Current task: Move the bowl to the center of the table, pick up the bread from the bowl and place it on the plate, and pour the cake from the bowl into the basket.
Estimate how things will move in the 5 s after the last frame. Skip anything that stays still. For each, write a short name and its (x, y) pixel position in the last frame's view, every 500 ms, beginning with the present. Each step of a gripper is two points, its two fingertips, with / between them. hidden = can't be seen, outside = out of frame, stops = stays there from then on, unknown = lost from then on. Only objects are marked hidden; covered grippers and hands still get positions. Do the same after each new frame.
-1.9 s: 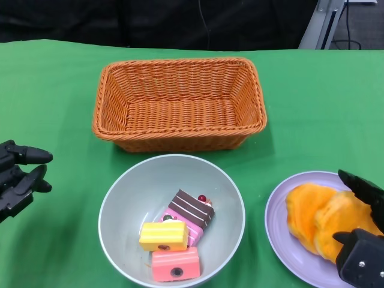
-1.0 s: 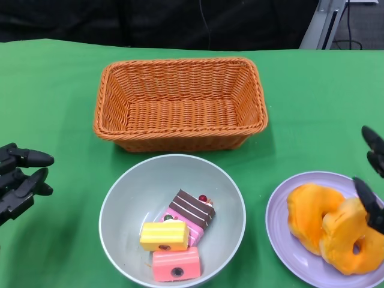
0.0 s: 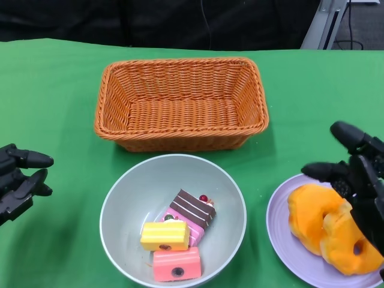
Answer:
pale gray bowl: (173, 222) (172, 222) (173, 222) (173, 222) (170, 223) (172, 222) (175, 213) (180, 185) (185, 144) (197, 105) (212, 67)
yellow cake piece: (164, 236) (164, 236) (164, 236) (164, 236) (163, 235) (159, 233) (160, 226) (166, 203) (168, 160) (169, 134) hidden
salmon pink cake piece: (176, 265) (176, 265) (176, 265) (176, 265) (173, 264) (175, 263) (182, 252) (192, 233) hidden hidden hidden
magenta striped cake piece: (182, 227) (182, 227) (182, 227) (182, 227) (183, 227) (182, 227) (182, 220) (187, 195) (195, 157) (200, 134) hidden
chocolate cake piece with cherry: (193, 209) (193, 209) (193, 209) (193, 209) (195, 211) (193, 209) (191, 200) (192, 175) (201, 138) (206, 115) hidden
left black robot gripper: (46, 171)/(52, 161) (71, 206)/(89, 176) (80, 259)/(119, 208) (90, 257)/(127, 224) (115, 258)/(139, 242) (124, 265)/(145, 253) (134, 264)/(152, 253) (145, 244)/(157, 227) (149, 204)/(156, 175) (166, 157)/(166, 119) (197, 105)/(187, 64)
right black robot gripper: (303, 170)/(332, 126) (302, 210)/(314, 173) (301, 235)/(302, 202) (298, 231)/(301, 199) (296, 231)/(299, 199) (296, 231)/(299, 200) (293, 231)/(297, 200) (289, 230)/(295, 198) (284, 233)/(292, 194) (278, 240)/(285, 196) (270, 249)/(273, 206)

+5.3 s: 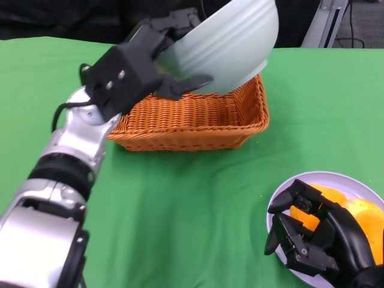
pale gray bowl: (217, 43) (227, 12) (226, 30) (216, 37) (207, 43) (206, 49) (204, 55) (188, 79) (148, 130) (139, 189) (139, 198)
yellow cake piece: hidden hidden (220, 94) (225, 100) (229, 104) stops
magenta striped cake piece: hidden hidden (193, 86) (200, 94) (205, 101) hidden hidden hidden hidden (205, 101) (205, 101)
left black robot gripper: (211, 79)/(198, 39) (227, 23)/(195, 3) (212, 10)/(174, 15) (199, 14)/(169, 28) (188, 24)/(166, 43) (182, 62)/(172, 60) (175, 99)/(179, 78) (156, 143)/(168, 116) (119, 196)/(131, 183) (105, 251)/(118, 243) (110, 259)/(122, 252)

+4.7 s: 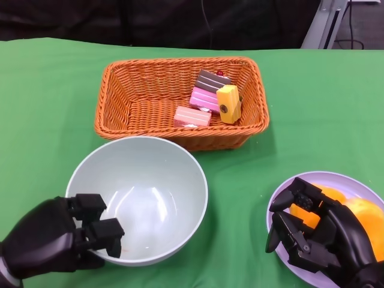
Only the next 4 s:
pale gray bowl: (137, 201) (140, 197) (156, 193) (146, 191) (154, 190) (153, 190) (152, 193) (156, 192) (157, 191)
left black robot gripper: (105, 262)/(117, 255) (113, 257)/(126, 250) (131, 256)/(149, 247) (122, 287)/(170, 218) (132, 218)/(161, 159) (147, 219)/(160, 203) (151, 231)/(163, 235) (155, 233)/(166, 239) (157, 233)/(168, 238)
right black robot gripper: (268, 251)/(271, 209) (268, 251)/(271, 209) (268, 252)/(270, 211) (267, 253)/(269, 211) (266, 254)/(269, 212) (266, 257)/(268, 215) (260, 263)/(261, 224) (259, 266)/(257, 230) (259, 267)/(256, 231)

